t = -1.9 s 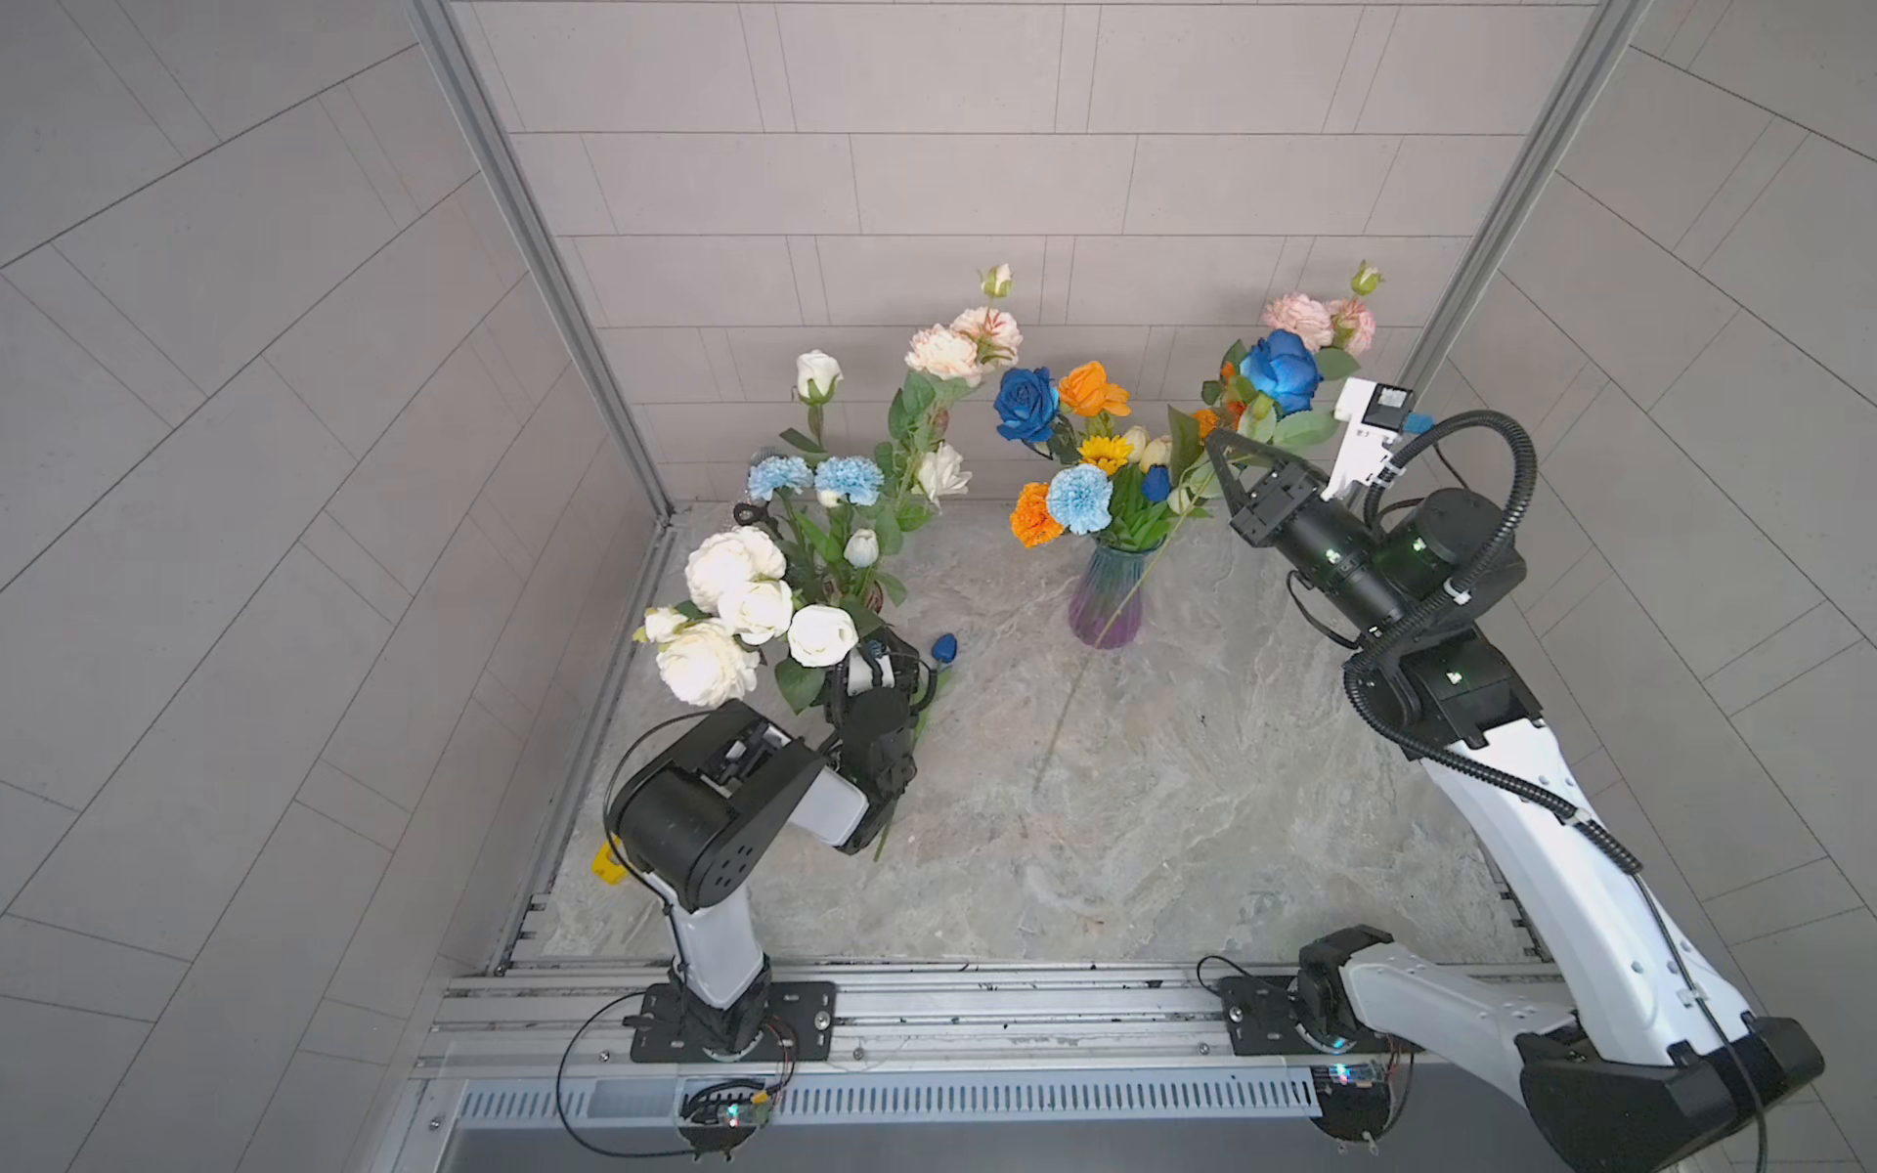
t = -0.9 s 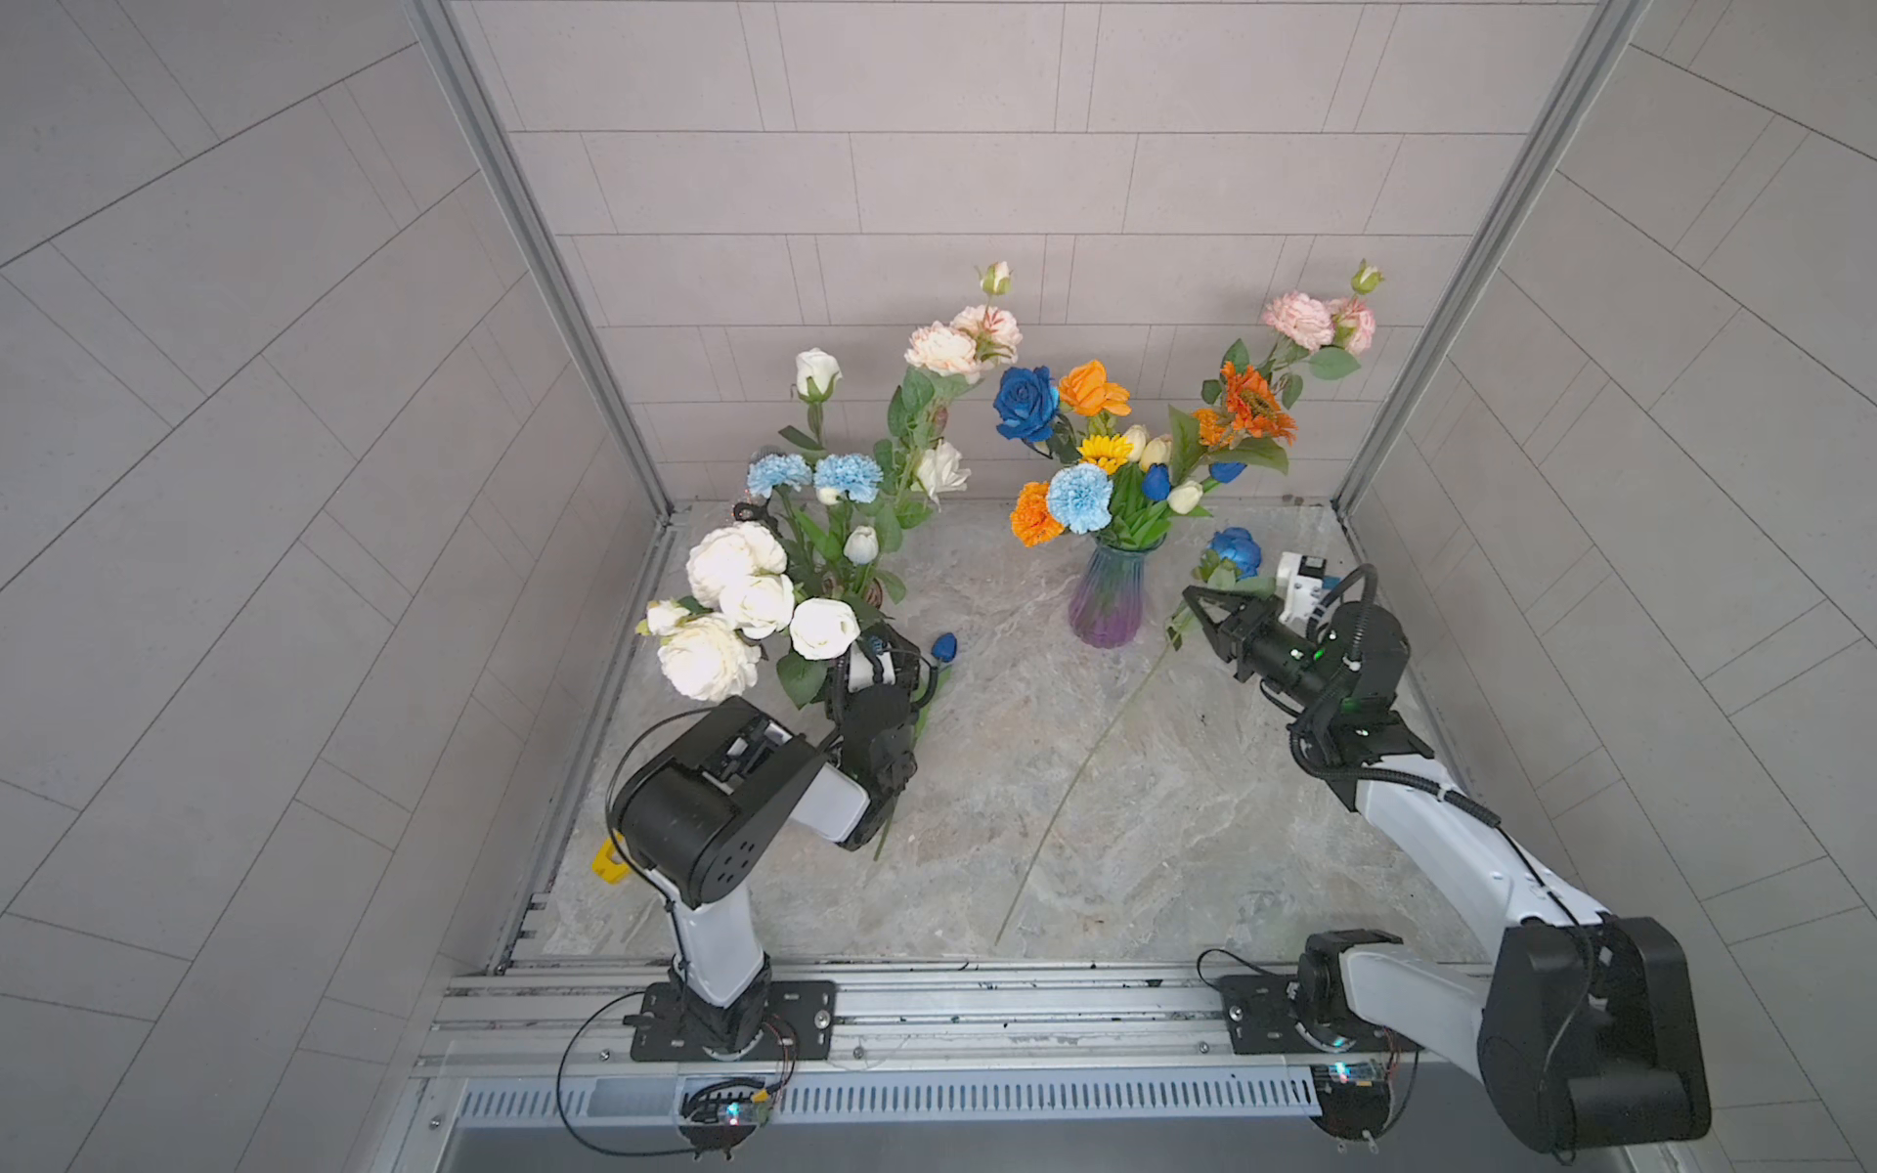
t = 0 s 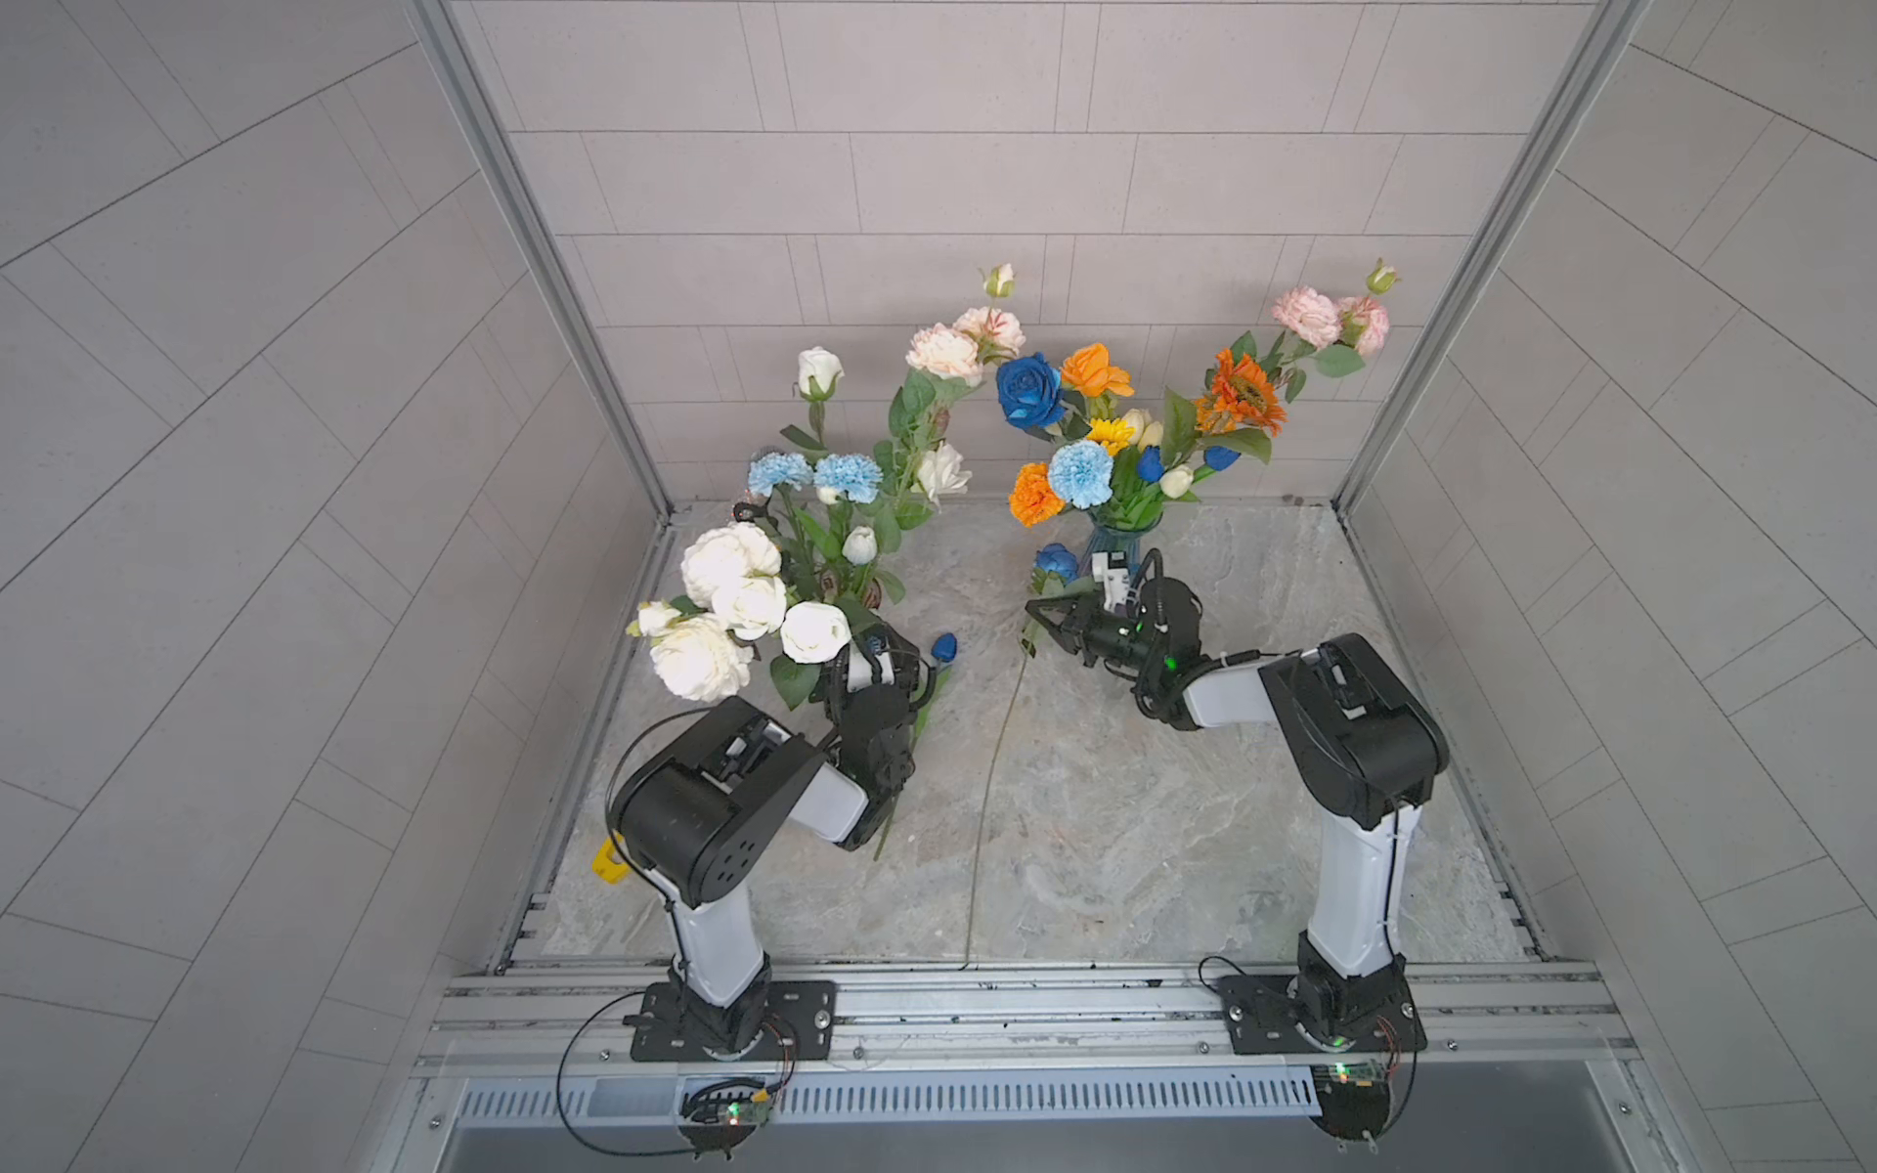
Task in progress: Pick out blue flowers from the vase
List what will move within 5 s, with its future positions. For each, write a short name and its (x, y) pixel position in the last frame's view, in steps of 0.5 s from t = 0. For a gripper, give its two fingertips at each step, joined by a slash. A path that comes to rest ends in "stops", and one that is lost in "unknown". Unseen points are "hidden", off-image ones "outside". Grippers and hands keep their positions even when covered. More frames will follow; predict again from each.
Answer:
dark blue rose: (1018, 680) (1003, 657) (988, 648) (984, 653) (979, 653) stops
left gripper: (827, 633)/(889, 625) (827, 633)/(889, 625) (827, 633)/(889, 625) (827, 633)/(889, 625) (827, 633)/(889, 625) (827, 633)/(889, 625) (827, 634)/(889, 625) (829, 637)/(891, 629) (831, 645)/(895, 636) (833, 663)/(903, 651) (782, 633)/(861, 624)
right gripper: (1027, 610)/(1029, 601) (1009, 589)/(1015, 581) (991, 584)/(997, 578) (989, 598)/(993, 592) (983, 599)/(989, 591) (980, 616)/(987, 599) (951, 610)/(961, 593) (914, 568)/(927, 550) (890, 542)/(905, 524) stops

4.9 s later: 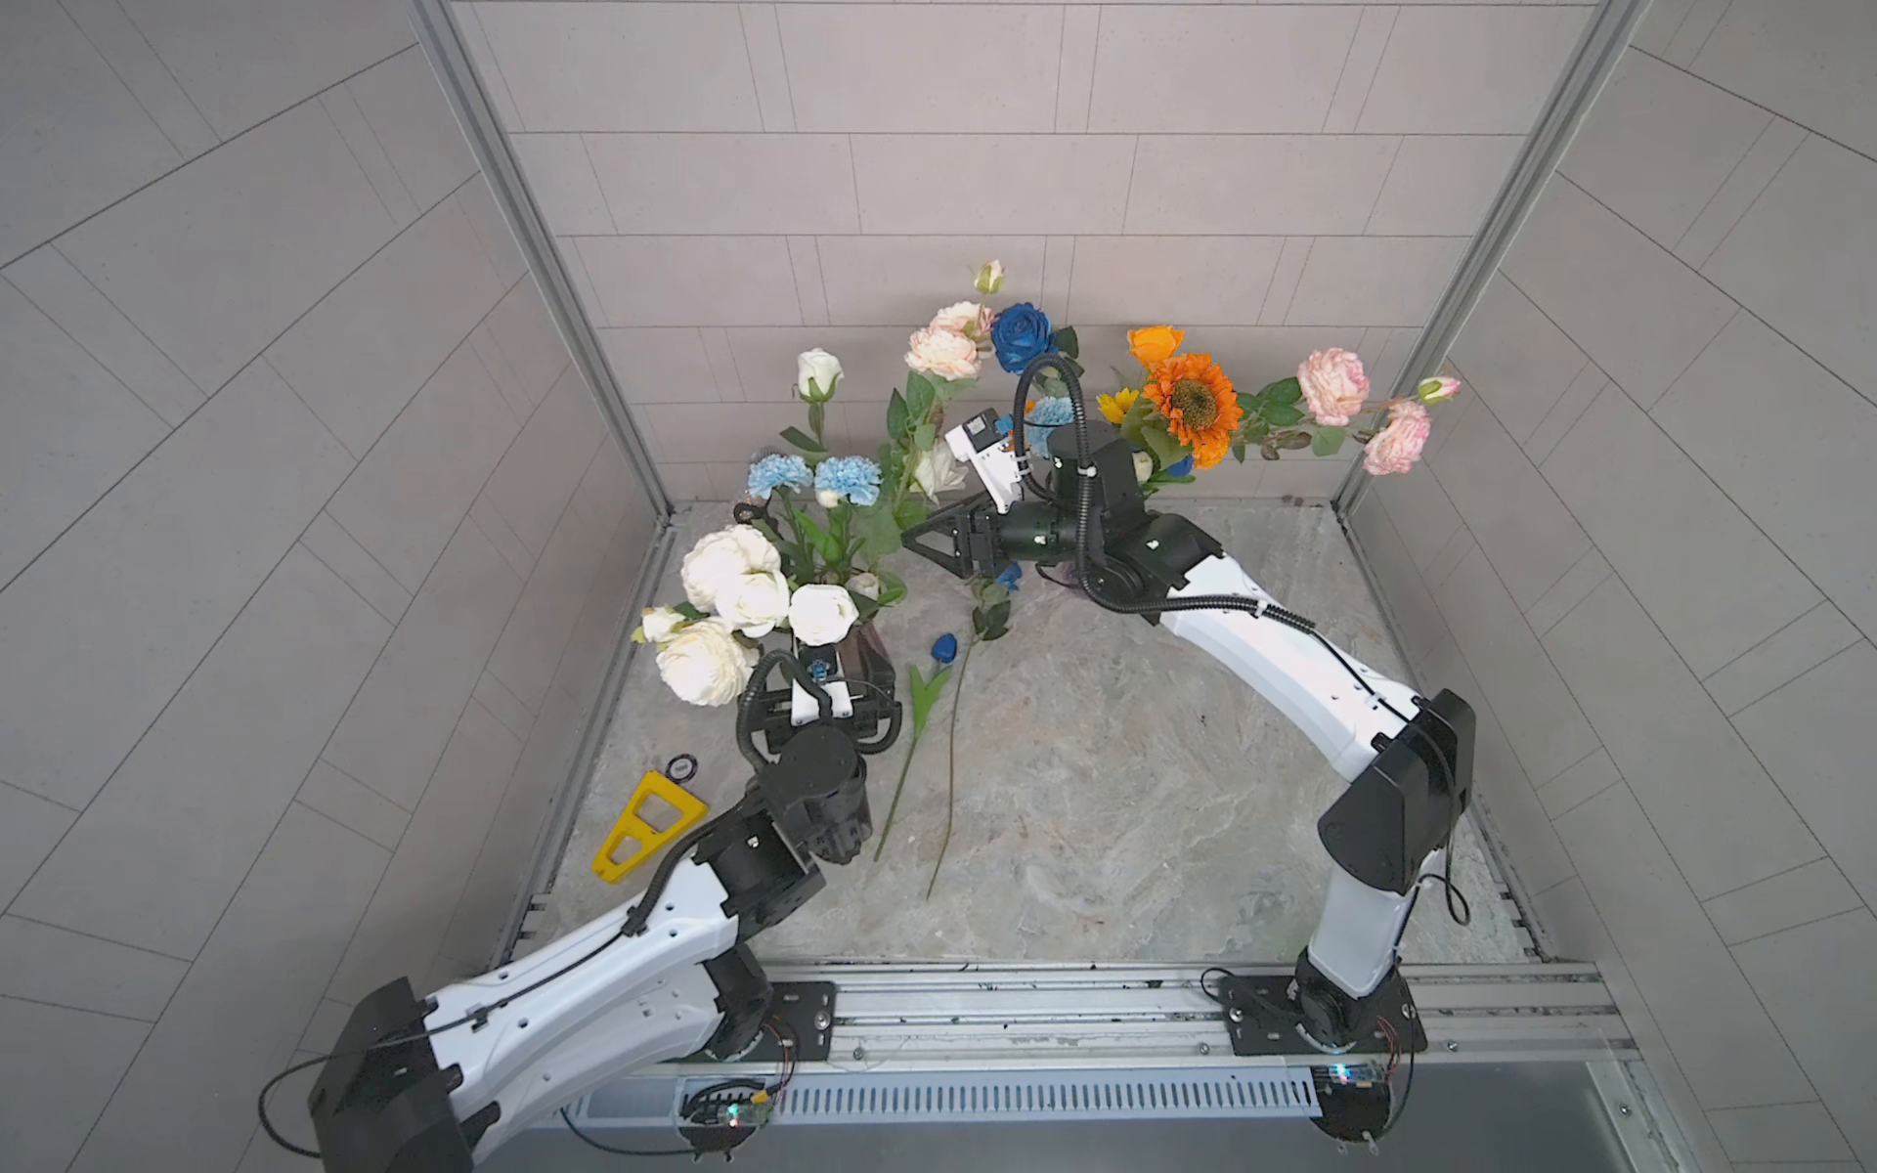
light blue carnation: (850, 537) (850, 537) (850, 537) (850, 537) (848, 534) (843, 531) (843, 531) (843, 529) (844, 524) (849, 503) (874, 461)
white rose spray: (742, 610) (742, 589) (706, 588) (671, 584) (654, 581) stops
left gripper: (786, 636)/(865, 628) (757, 613)/(833, 604) (728, 599)/(806, 587) (698, 595)/(778, 580) (680, 598)/(762, 584) (668, 605)/(752, 589) (654, 613)/(739, 595) stops
right gripper: (900, 543)/(915, 525) (897, 545)/(912, 528) (876, 540)/(893, 522) (856, 531)/(873, 514) (845, 521)/(861, 505) (842, 516)/(857, 503) (835, 516)/(848, 504) (830, 513)/(839, 503) (833, 505)/(839, 497) (834, 481)/(840, 474) (857, 430)/(863, 422)

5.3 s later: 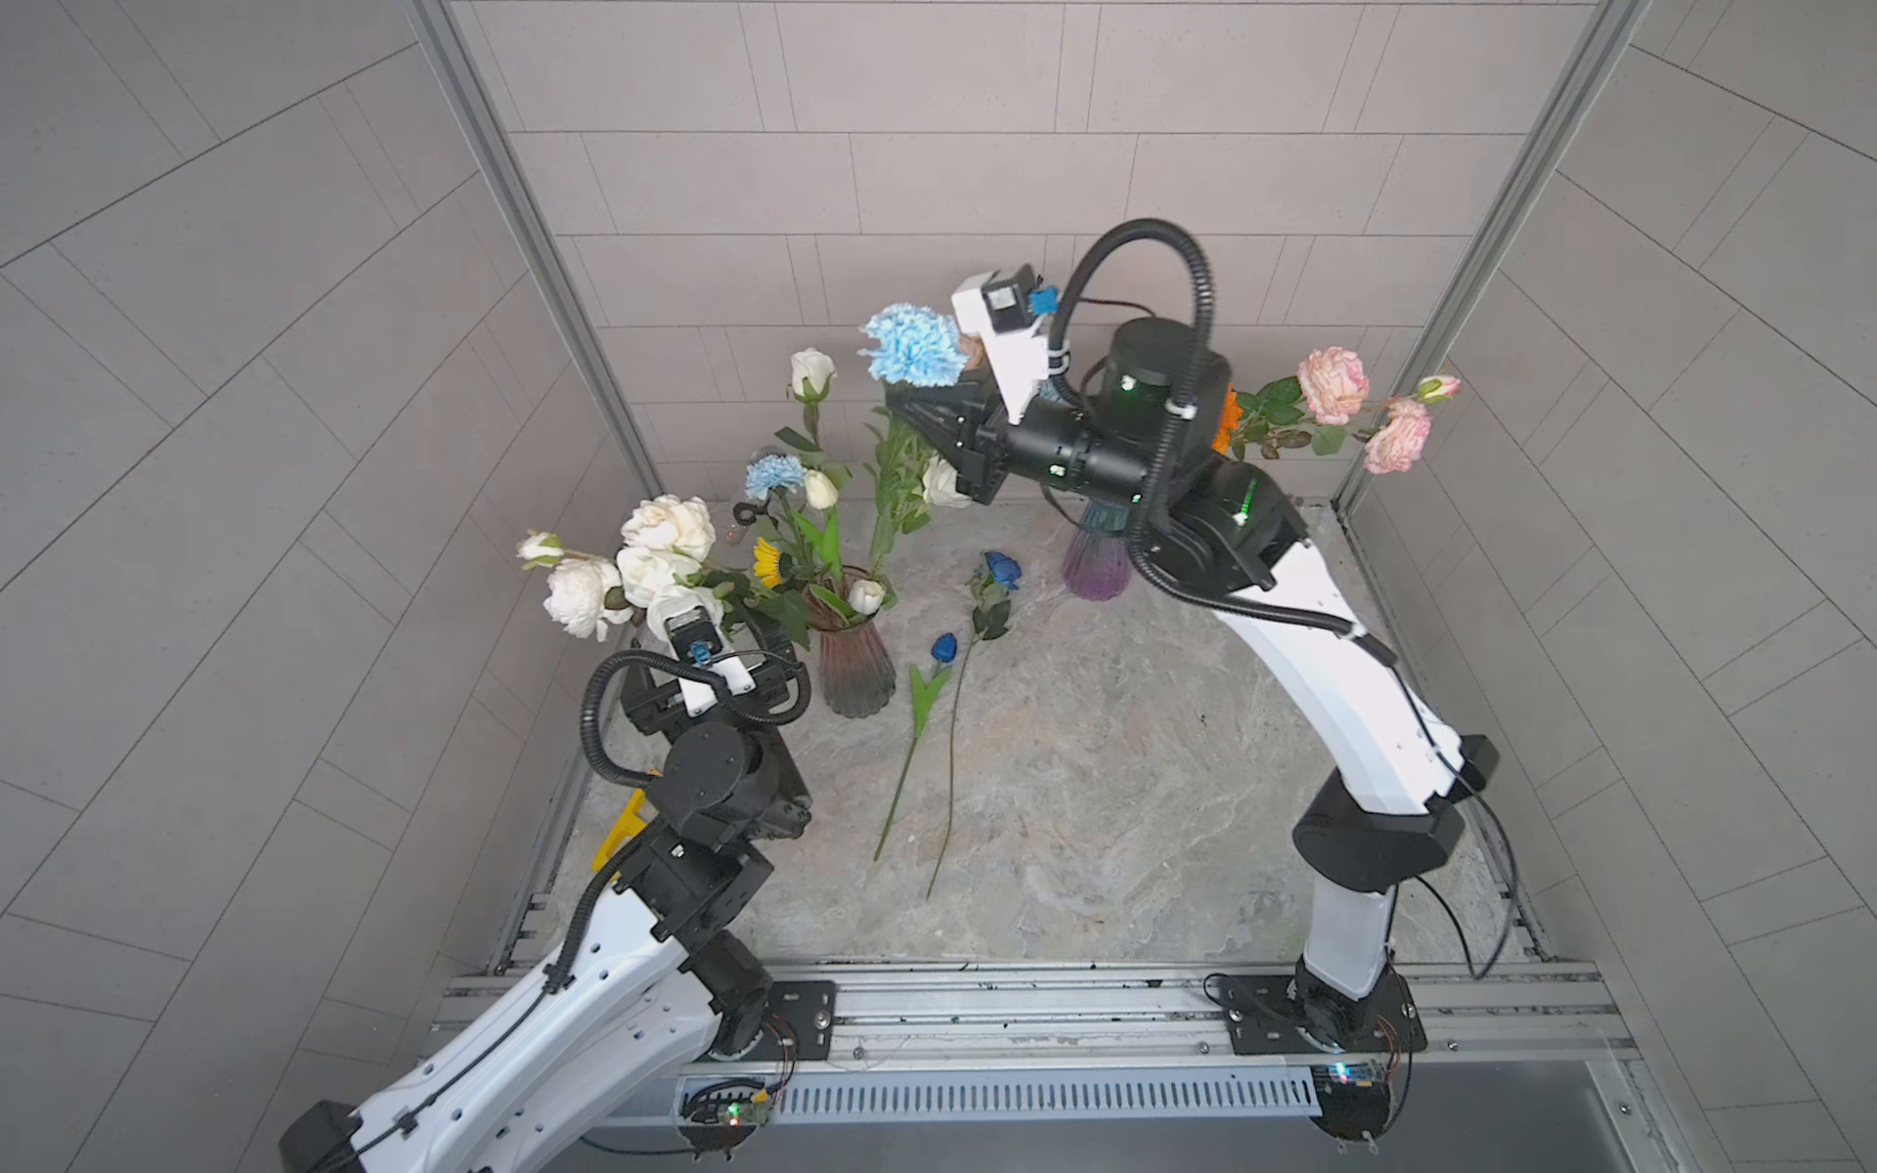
light blue carnation: (900, 434) (969, 499) (1038, 563) (997, 610) (972, 652) (988, 682) (1012, 695) stops
left gripper: (645, 622)/(736, 604) (648, 620)/(738, 603) (651, 619)/(739, 601) (653, 619)/(741, 601) (648, 623)/(740, 605) (648, 623)/(740, 606) (645, 629)/(749, 612) (635, 642)/(757, 627) stops
right gripper: (886, 396)/(892, 387) (963, 457)/(969, 449) (1041, 519)/(1047, 510) (1002, 566)/(1005, 559) (980, 591)/(985, 581) (969, 597)/(978, 581) (924, 585)/(939, 565) (839, 563)/(859, 545) (791, 556)/(811, 537) (774, 554)/(792, 534) (752, 537)/(772, 517)

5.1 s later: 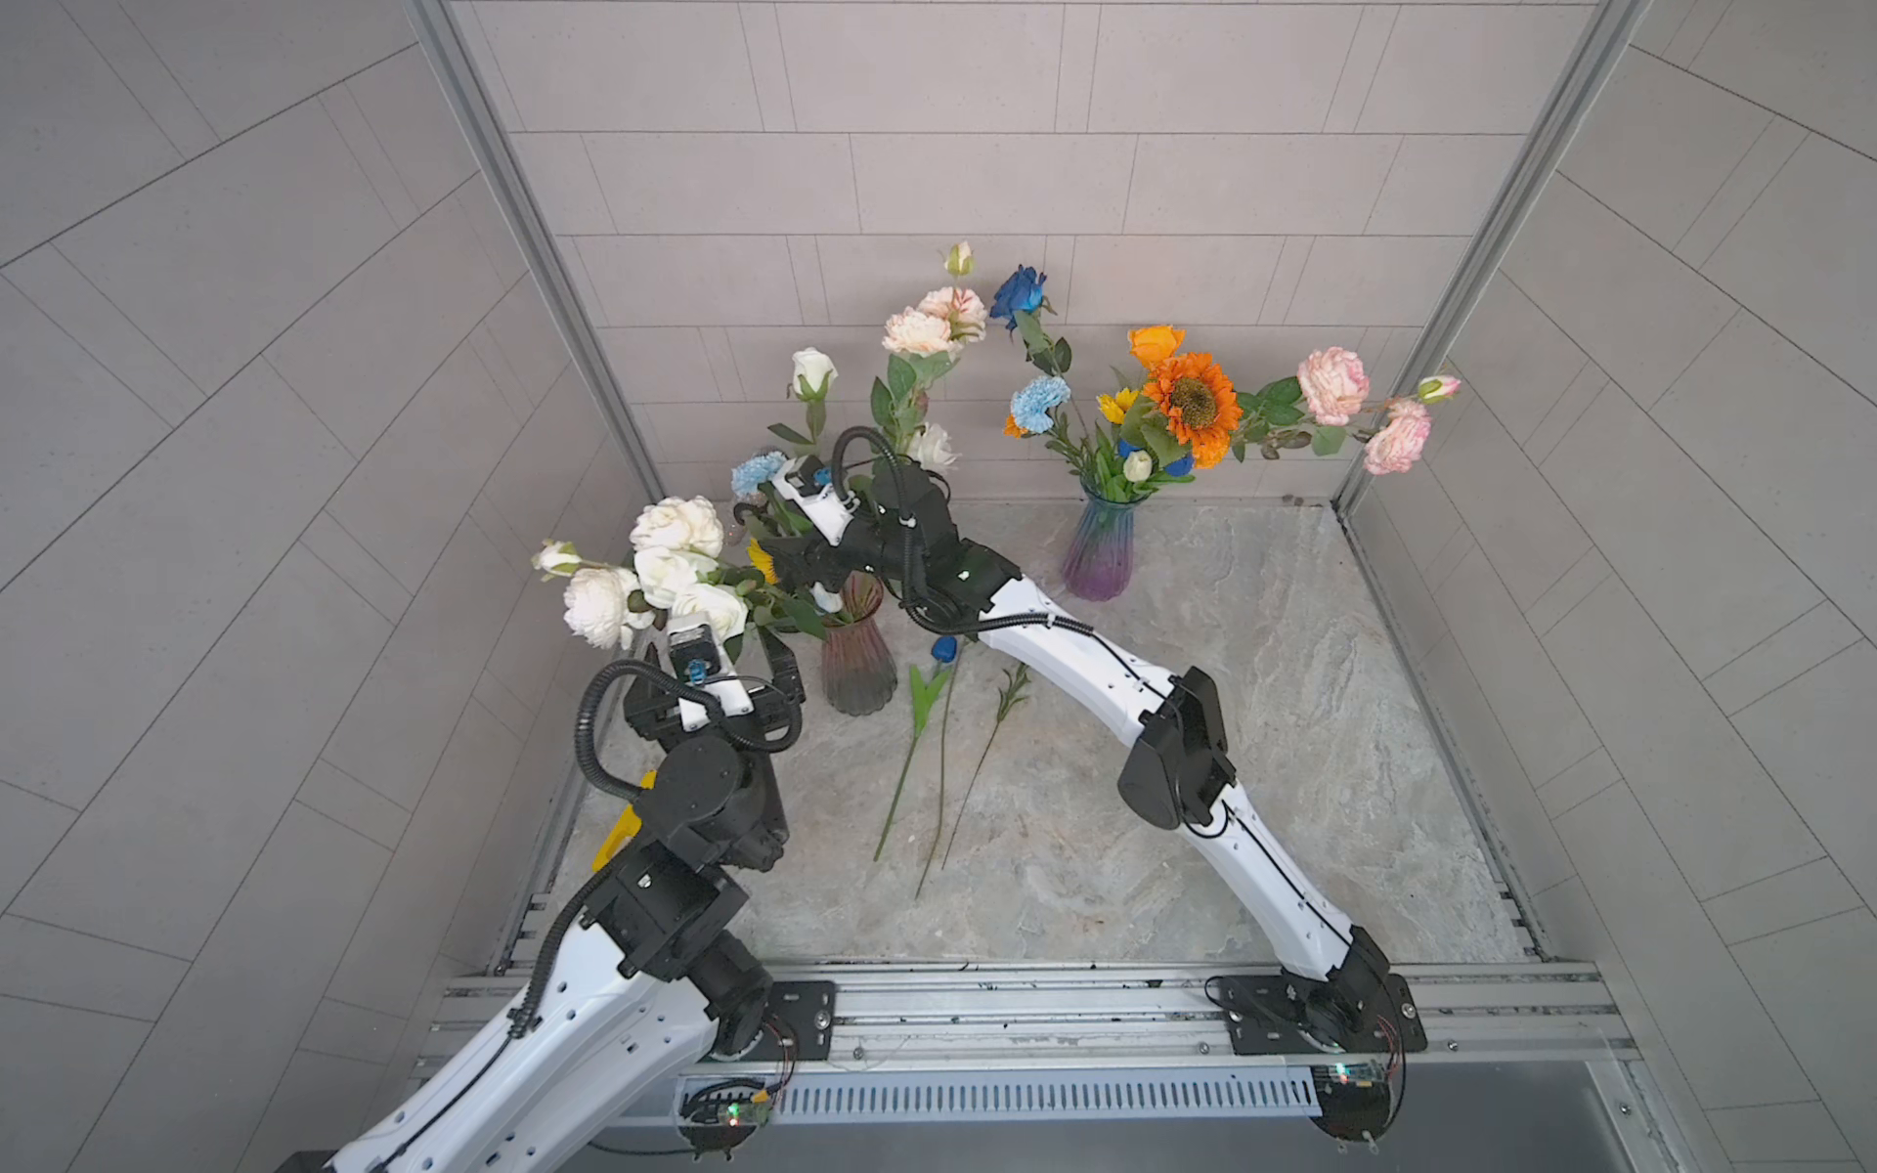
light blue carnation: (789, 528) (783, 534) (783, 540) (795, 519) (803, 532) (810, 535) (816, 531) stops
left gripper: (648, 645)/(765, 633) (648, 645)/(765, 633) (648, 645)/(768, 633) (648, 645)/(768, 633) (650, 643)/(768, 633) (663, 627)/(772, 619) (684, 603)/(777, 596) (704, 578)/(783, 572) (663, 568)/(692, 547) (563, 633)/(548, 603) (532, 605)/(514, 572)
right gripper: (748, 534)/(768, 513) (745, 531)/(765, 510) (757, 525)/(768, 513) (786, 499)/(795, 490) (797, 515)/(805, 506) (804, 520)/(813, 512) (810, 517)/(819, 510) (815, 513)/(824, 507) stops

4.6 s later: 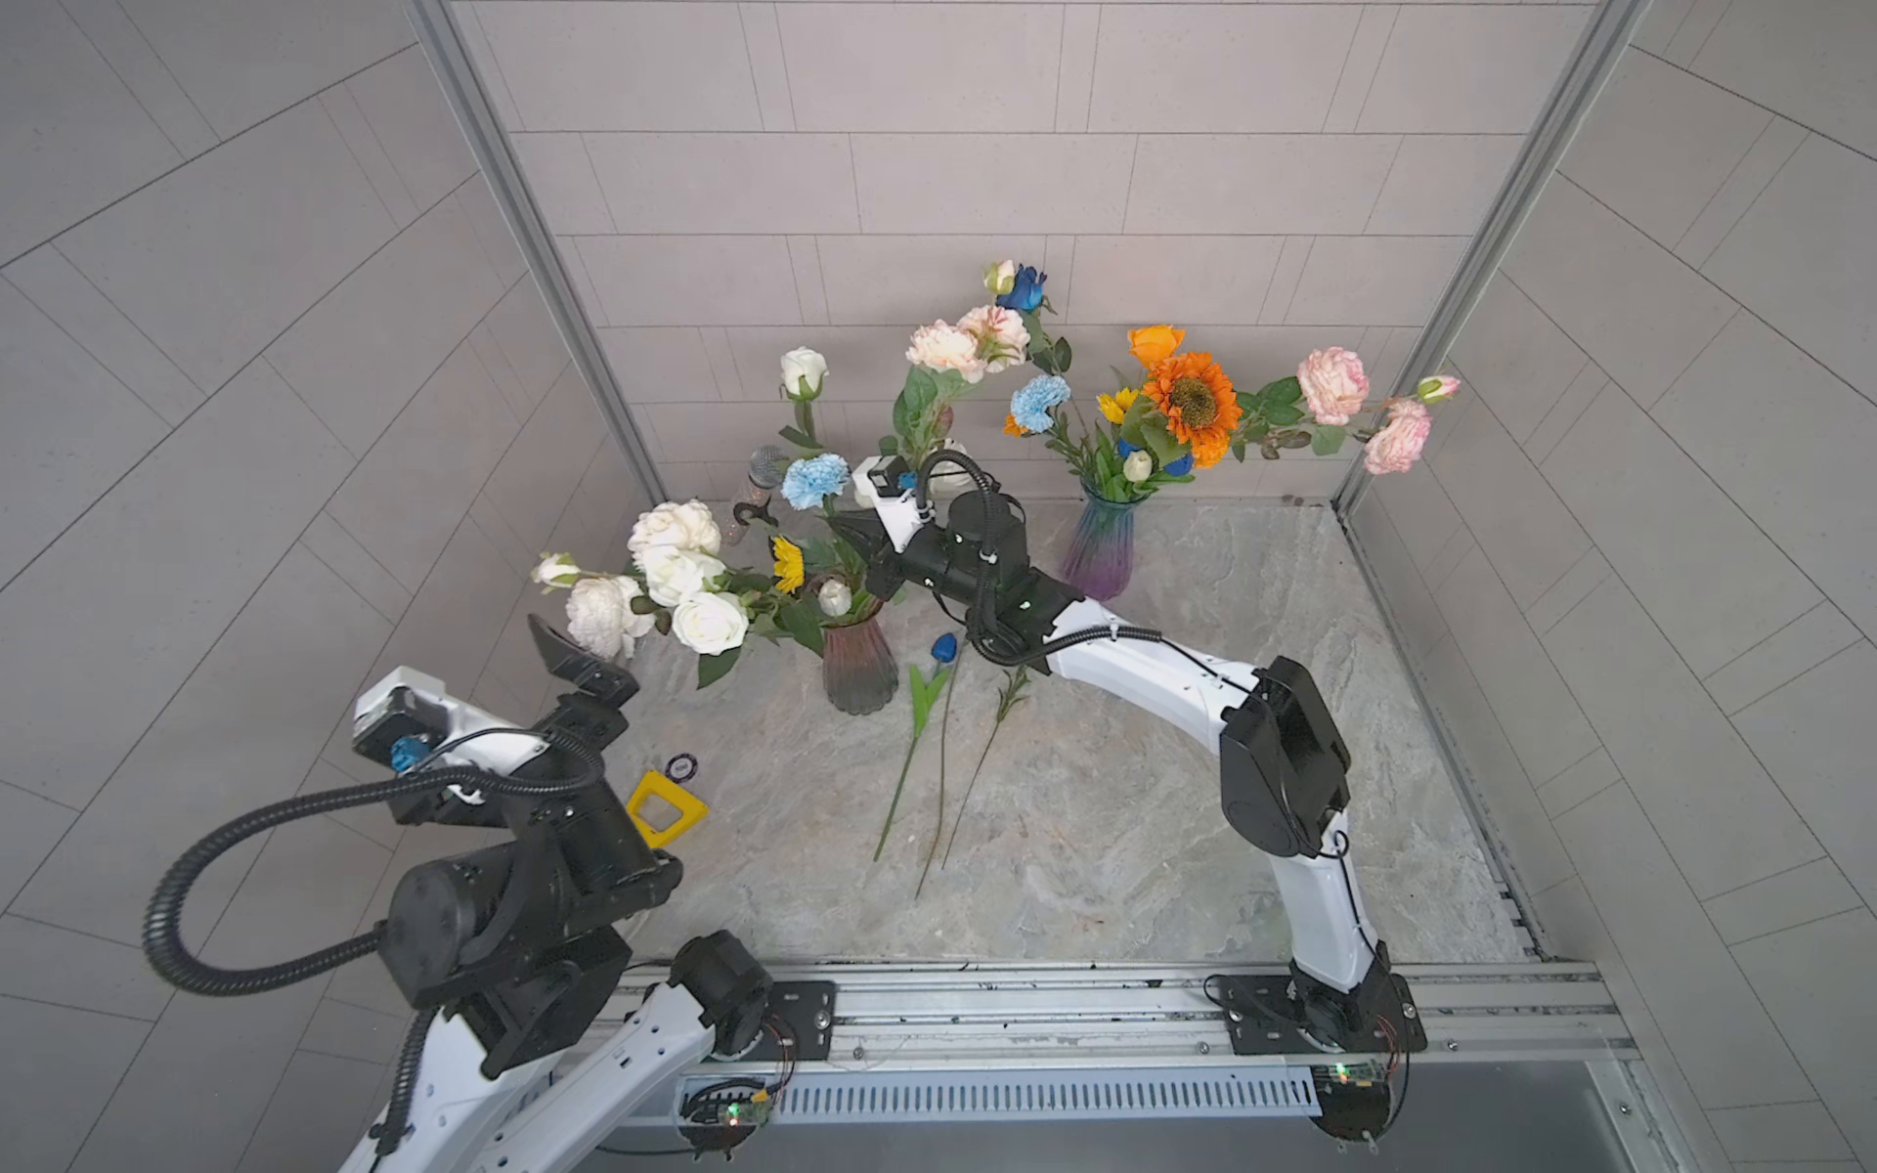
light blue carnation: (830, 531) (830, 533) (833, 534) (839, 534) (839, 534) (833, 522) (828, 517) (827, 516) (827, 497) (854, 436) (912, 386)
left gripper: (545, 642)/(528, 613) (528, 596)/(511, 562) (619, 425)/(660, 364) (463, 381)/(510, 355) (490, 557)/(534, 543) (569, 522)/(630, 487) (633, 546)/(692, 509) (657, 554)/(720, 518) (669, 561)/(734, 526) (656, 581)/(715, 586) (582, 570)/(649, 618)
right gripper: (827, 516)/(833, 510) (827, 519)/(833, 513) (830, 519)/(836, 513) (839, 519)/(845, 513) (839, 519)/(845, 513) (830, 504)/(836, 499) (823, 502)/(828, 496) (821, 501)/(827, 496) (819, 483)/(825, 474) (844, 412)/(850, 403) (909, 352)/(917, 343)

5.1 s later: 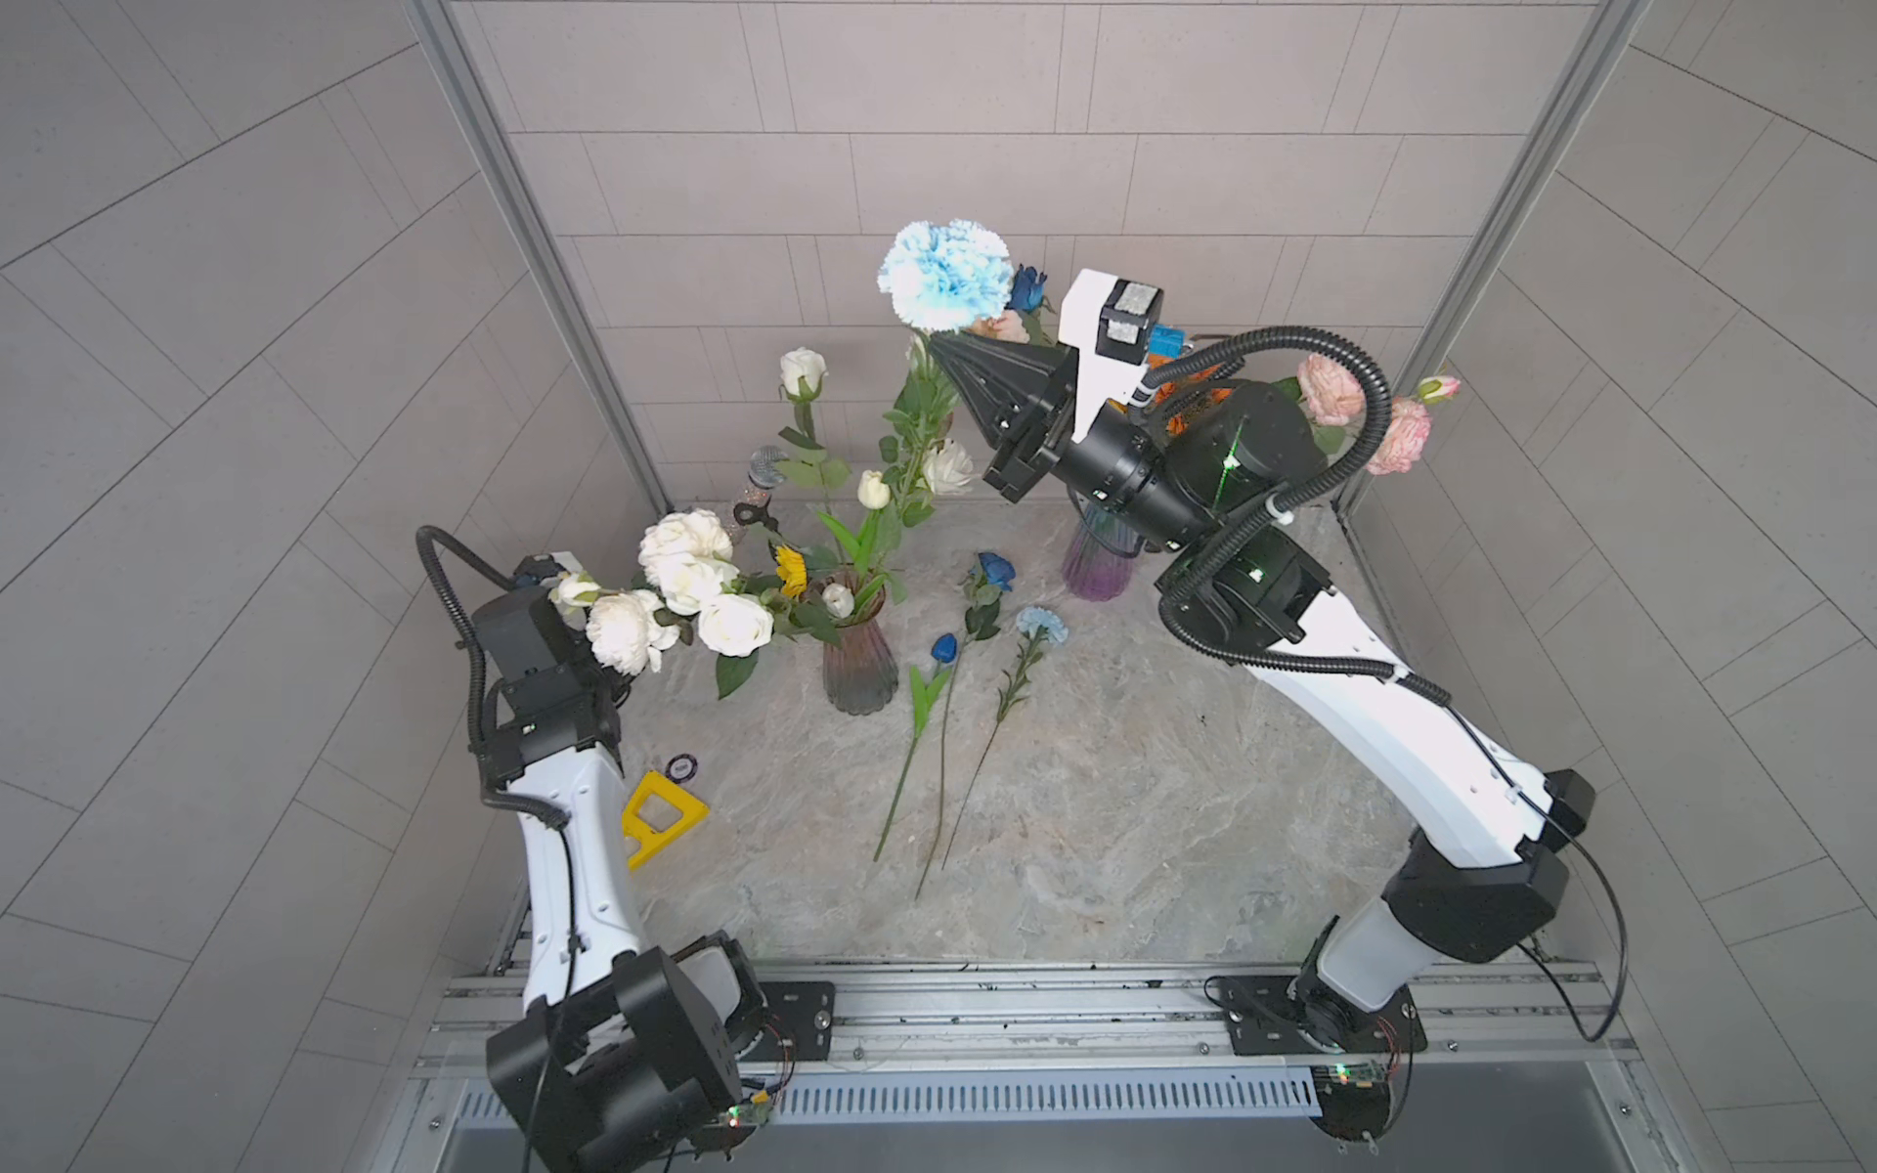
light blue carnation: (927, 378) (1029, 528) (1056, 595) (1018, 642) (985, 683) stops
left gripper: (560, 563)/(630, 619) (569, 569)/(610, 534) (519, 469)/(566, 440) (616, 349)/(628, 355) (915, 513)/(938, 507) (1015, 610)/(1041, 604) (1047, 574)/(1092, 601) (1072, 542)/(1136, 589) (1067, 523)/(1154, 541) (1062, 507)/(1153, 512) (1062, 497)/(1145, 501)
right gripper: (927, 343)/(935, 334) (1024, 493)/(1029, 484) (1053, 560)/(1059, 554) (1015, 604)/(1018, 598) (994, 613)/(1006, 595) (1100, 572)/(1117, 566) (1171, 583)/(1187, 584) (1230, 594)/(1245, 599) (1238, 603)/(1252, 600) stops

